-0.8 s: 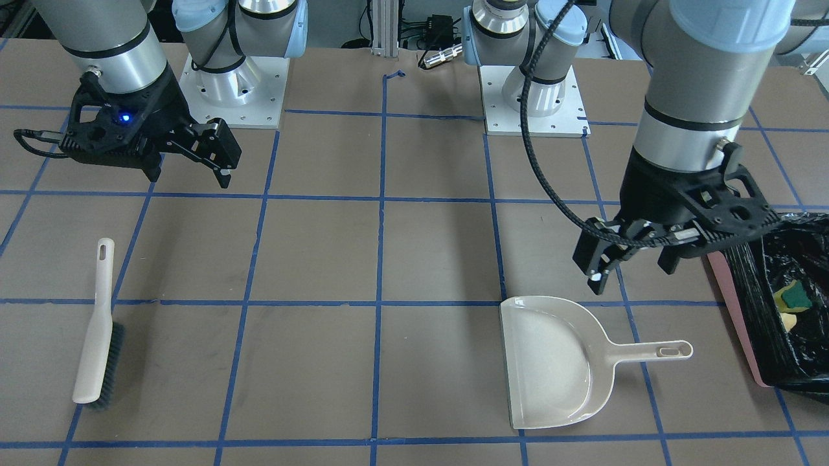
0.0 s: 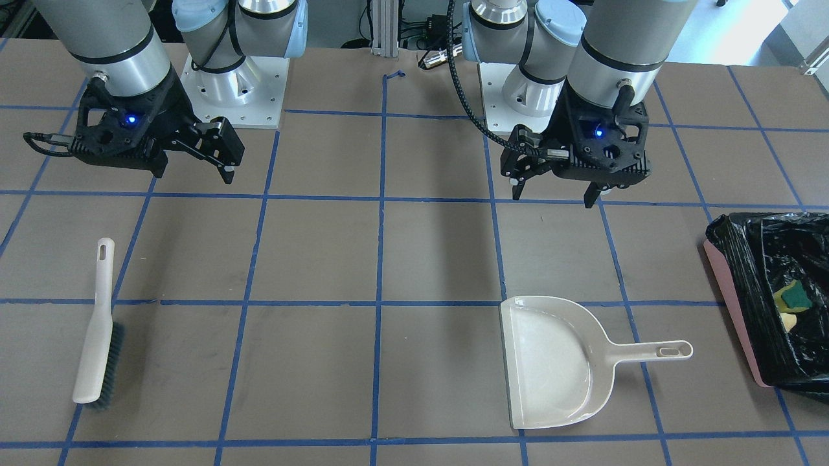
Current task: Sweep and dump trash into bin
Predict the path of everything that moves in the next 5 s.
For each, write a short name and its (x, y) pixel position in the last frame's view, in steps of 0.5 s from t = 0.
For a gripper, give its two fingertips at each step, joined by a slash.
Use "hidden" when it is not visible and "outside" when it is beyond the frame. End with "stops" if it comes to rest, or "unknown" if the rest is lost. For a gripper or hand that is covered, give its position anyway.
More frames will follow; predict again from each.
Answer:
robot's left gripper: (582, 205)/(517, 198) (584, 202)/(520, 193) (580, 201)/(517, 192) (577, 208)/(515, 199) (616, 237)/(552, 240) (707, 276)/(657, 292) (811, 291)/(764, 306) outside/(826, 287) outside outside outside
robot's right gripper: (227, 178)/(164, 172) (228, 172)/(165, 166) (228, 163)/(165, 157) (228, 160)/(165, 153) (228, 157)/(164, 150) (227, 155)/(164, 148) (224, 153)/(160, 146) (222, 147)/(157, 140) (222, 144)/(157, 137) (225, 155)/(161, 149) (227, 163)/(164, 157)

